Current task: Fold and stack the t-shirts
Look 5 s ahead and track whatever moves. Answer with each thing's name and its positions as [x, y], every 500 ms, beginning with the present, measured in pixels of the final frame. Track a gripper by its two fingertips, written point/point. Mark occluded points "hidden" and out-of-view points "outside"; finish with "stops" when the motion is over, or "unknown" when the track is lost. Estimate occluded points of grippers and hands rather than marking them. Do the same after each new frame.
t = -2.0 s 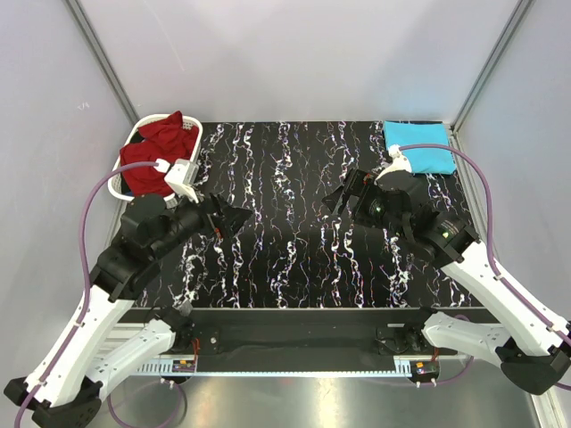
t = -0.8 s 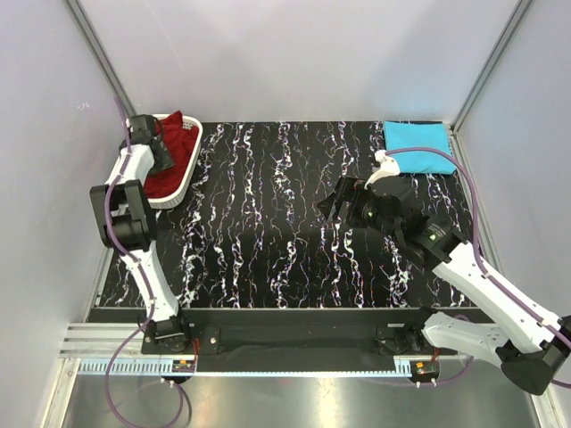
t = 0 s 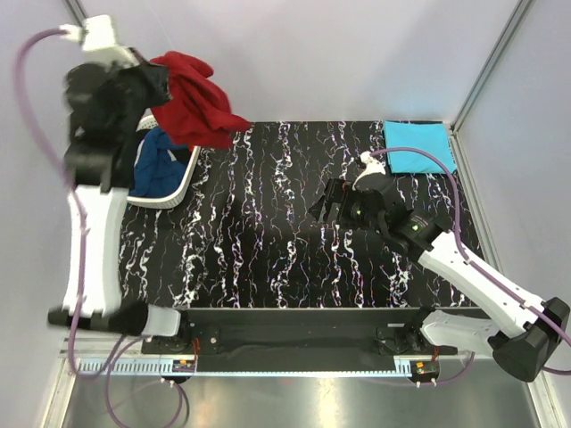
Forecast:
red t-shirt: [196, 105] [261, 224] [276, 257] [279, 257] [281, 248] [284, 215] [302, 211] [303, 210] [298, 211] stops
left gripper: [167, 68]/[165, 73] [231, 166]/[230, 175] [246, 221]/[254, 241] [237, 236]/[248, 266] [237, 225]/[244, 245] [248, 167]/[246, 172] [259, 166]/[254, 168] [279, 196]/[278, 227] [247, 203]/[255, 226] [245, 228]/[231, 239] [248, 233]/[229, 241]
right gripper: [309, 211]/[323, 222] [325, 214]/[334, 229] [335, 227]/[329, 247] [333, 219]/[332, 237] [335, 216]/[337, 229] [359, 207]/[361, 215] [367, 247]/[371, 253] [354, 256]/[359, 263] [332, 251]/[345, 258] [299, 233]/[317, 244] [290, 232]/[308, 246]

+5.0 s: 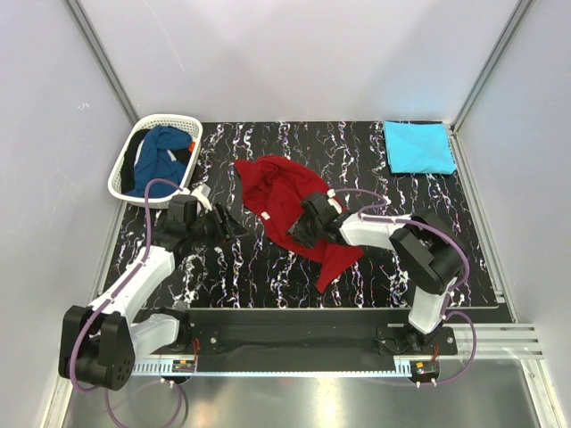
red t-shirt: [300, 214] [300, 214] [300, 214] [303, 213] [299, 209] [279, 200] [284, 203] stops
left gripper: [248, 233]/[229, 241] [248, 233]/[229, 241] [254, 232]/[239, 244] [268, 232]/[262, 247] [266, 216]/[262, 223] [225, 161]/[223, 166] [237, 153]/[234, 157] [232, 165]/[223, 174] [211, 216]/[198, 225] [207, 223]/[198, 230] [207, 222]/[201, 228]
right gripper: [289, 232]/[308, 246] [290, 231]/[304, 243] [304, 218]/[312, 225] [335, 193]/[338, 199] [360, 194]/[362, 200] [388, 196]/[390, 201] [394, 205]/[396, 210] [394, 208]/[395, 214] [386, 213]/[387, 218] [382, 212]/[382, 217] [379, 212]/[380, 218]

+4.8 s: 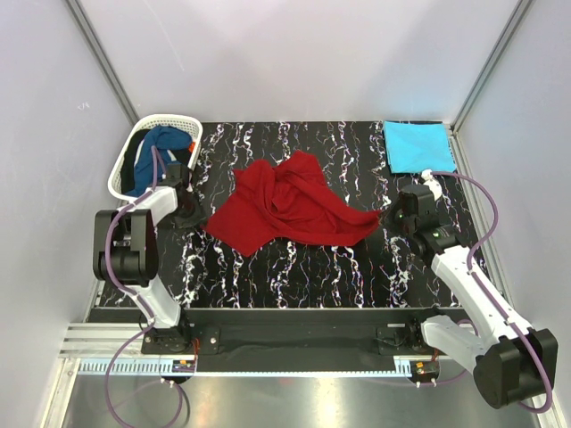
red t-shirt: [285, 206] [285, 206] [284, 201] [277, 187] [267, 213] [288, 154] [303, 111] [308, 178] [310, 208] stops
left gripper: [207, 223]/[200, 229] [208, 221]/[204, 226] [202, 203]/[200, 207] [162, 136]/[160, 141] [134, 153]/[132, 158] [152, 97]/[150, 101] [169, 71]/[167, 76] [198, 201]/[196, 205] [206, 244]/[203, 247] [207, 229]/[204, 233] [214, 202]/[212, 207]
right gripper: [379, 212]/[380, 218] [378, 212]/[379, 218] [380, 205]/[382, 210] [407, 175]/[409, 180] [451, 181]/[452, 186] [448, 120]/[447, 126] [443, 85]/[440, 92] [420, 202]/[421, 208] [409, 245]/[411, 250] [402, 241]/[405, 245] [401, 233]/[404, 237]

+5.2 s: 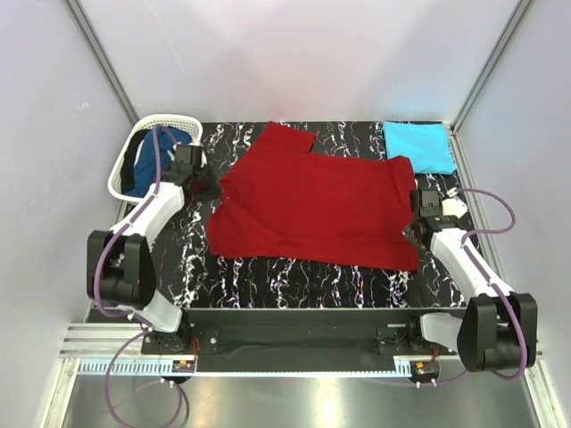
left gripper: [220, 188]/[218, 193] [230, 174]/[227, 179] [233, 171]/[230, 175] [237, 170]/[233, 174] [244, 169]/[238, 173] [240, 173]/[231, 179] [214, 187]/[203, 197] [217, 221]/[205, 233] [218, 225]/[207, 235] [217, 219]/[210, 224] [215, 219]/[210, 223]
right gripper: [403, 230]/[406, 234] [406, 226]/[409, 230] [407, 223]/[410, 226] [407, 221]/[410, 224] [406, 220]/[411, 225] [378, 215]/[386, 222] [305, 201]/[316, 206] [261, 213]/[271, 217] [252, 217]/[260, 228] [258, 220]/[263, 227] [264, 217]/[269, 222]

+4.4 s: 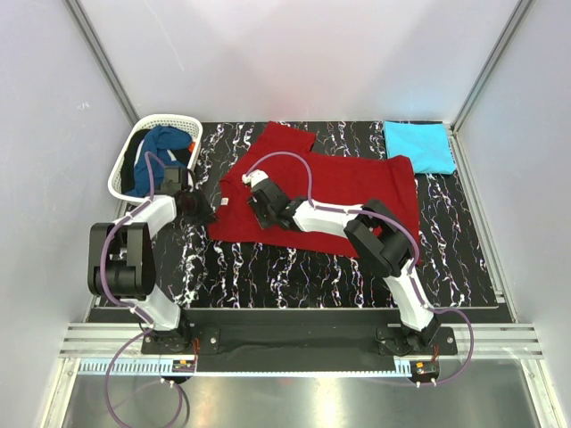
left gripper: [217, 219]/[211, 224] [215, 219]/[210, 223] [213, 218]/[209, 223] [213, 218]/[209, 222] [213, 218]/[209, 222] [212, 212]/[205, 218] [215, 206]/[203, 212] [232, 209]/[216, 209] [234, 208]/[218, 208] [235, 200]/[219, 201] [238, 201]/[220, 202]
right gripper: [257, 220]/[262, 227] [264, 218]/[269, 223] [270, 215]/[275, 219] [280, 208]/[285, 211] [290, 200]/[294, 203] [293, 201]/[298, 204] [295, 203]/[300, 206] [296, 201]/[301, 204] [297, 202]/[301, 205] [299, 202]/[305, 205] [301, 198]/[307, 202]

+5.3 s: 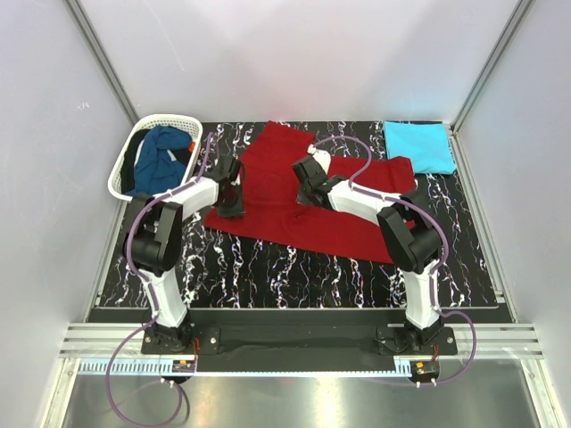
red t-shirt: [314, 195] [310, 198] [310, 198] [309, 198] [309, 199] [308, 199] [307, 200] [306, 201] [306, 202] [302, 206] [294, 214]
left gripper: [244, 215]/[222, 217] [241, 221]/[219, 225] [241, 222]/[219, 226] [240, 223]/[218, 227] [240, 224]/[218, 228] [240, 225]/[218, 229] [239, 227]/[217, 233] [244, 226]/[220, 233] [245, 227]/[219, 234] [242, 236]/[215, 245] [233, 237]/[204, 250]
right gripper: [297, 201]/[304, 204] [302, 203]/[310, 206] [302, 203]/[310, 206] [302, 203]/[309, 206] [302, 202]/[309, 206] [302, 201]/[309, 205] [305, 200]/[313, 205] [337, 216]/[351, 227] [370, 234]/[387, 252] [382, 246]/[396, 266] [394, 243]/[409, 266]

